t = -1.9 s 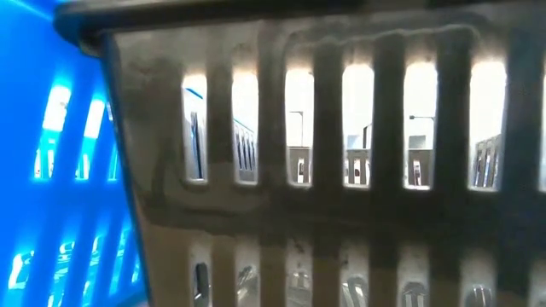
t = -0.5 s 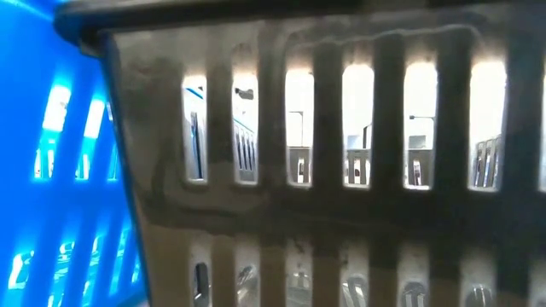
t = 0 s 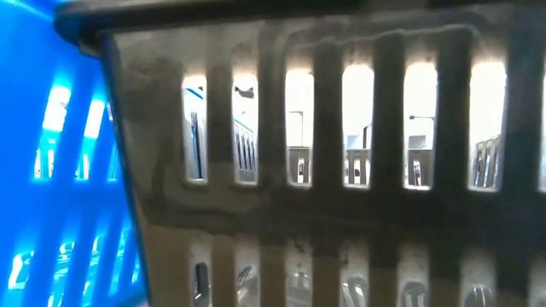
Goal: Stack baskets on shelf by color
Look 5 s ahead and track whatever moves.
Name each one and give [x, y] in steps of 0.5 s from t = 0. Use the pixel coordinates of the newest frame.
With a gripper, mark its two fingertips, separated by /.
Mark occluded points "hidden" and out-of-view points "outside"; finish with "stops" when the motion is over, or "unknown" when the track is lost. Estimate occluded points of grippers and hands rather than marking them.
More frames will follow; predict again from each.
left gripper: [251, 98]/[263, 95] outside outside [233, 107]/[245, 104] [251, 108]/[266, 105] [246, 108]/[264, 104] outside [253, 108]/[266, 107] [254, 106]/[266, 104] outside outside

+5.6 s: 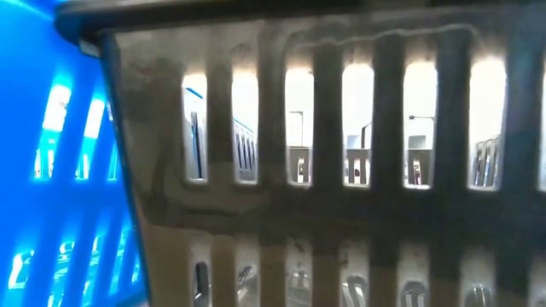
wooden shelf with black frame: [314, 171] [314, 171] [314, 171] [314, 171] [314, 171] [314, 171] [314, 171] [314, 171] [313, 171] [309, 171] [300, 171]
right gripper: outside [333, 113]/[345, 116] [330, 128]/[343, 131] [321, 139]/[334, 141] [309, 138]/[322, 141] [312, 140]/[321, 142] [320, 134]/[331, 137] [331, 135]/[345, 138] [336, 143]/[349, 146] [332, 146]/[344, 148] [324, 135]/[337, 137]

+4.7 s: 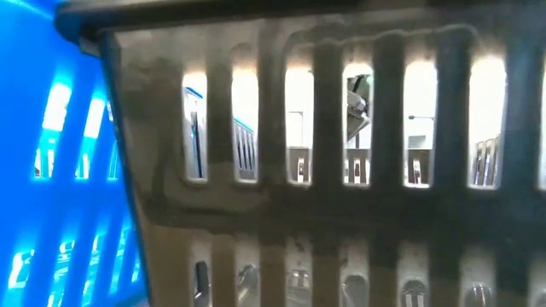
right gripper: [329, 146]/[341, 148] [323, 126]/[337, 129] [322, 115]/[336, 119] outside outside [485, 129]/[505, 128] [467, 133]/[488, 133] [441, 140]/[462, 140] [419, 150]/[441, 150] [411, 168]/[433, 168] [411, 173]/[433, 173]

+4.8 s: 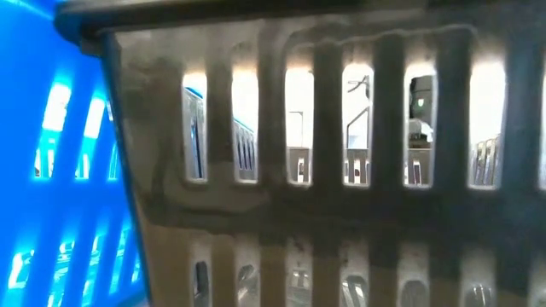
right gripper: [409, 177]/[432, 177] [413, 169]/[435, 169] [423, 156]/[444, 156] [424, 157]/[444, 157] [424, 156]/[444, 156] [422, 159]/[443, 159] [416, 174]/[437, 174] [408, 182]/[423, 182] [421, 136]/[430, 136] outside outside

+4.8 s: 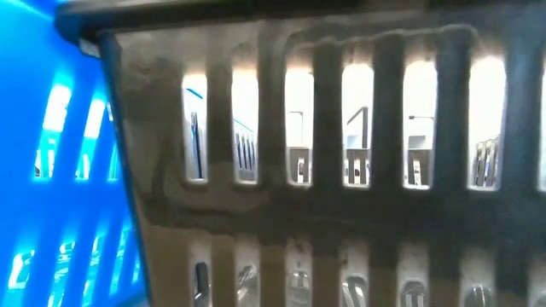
black slotted basket: hidden hidden [284, 117] [286, 133] [288, 133] [288, 133] [288, 133] [288, 138] [289, 147] [290, 153] [291, 158]
right gripper: outside outside [297, 108]/[304, 110] [292, 126]/[298, 128] [294, 130]/[300, 132] [292, 129]/[298, 130] [293, 129]/[299, 131] [295, 136]/[303, 137] [298, 144]/[309, 145] [289, 131]/[302, 131] [276, 103]/[289, 105]

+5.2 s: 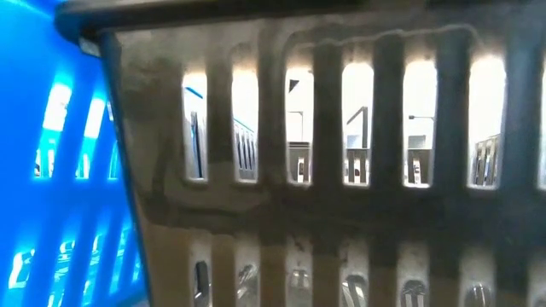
black slotted basket: [333, 153] [333, 153] [333, 153] [333, 153] [333, 153] [333, 153] [333, 153] [333, 153] [334, 146] [338, 109] [342, 72]
left gripper: outside outside outside outside outside outside outside [270, 107]/[314, 113] [275, 138]/[310, 142] [274, 101]/[301, 103] [273, 65]/[291, 64]

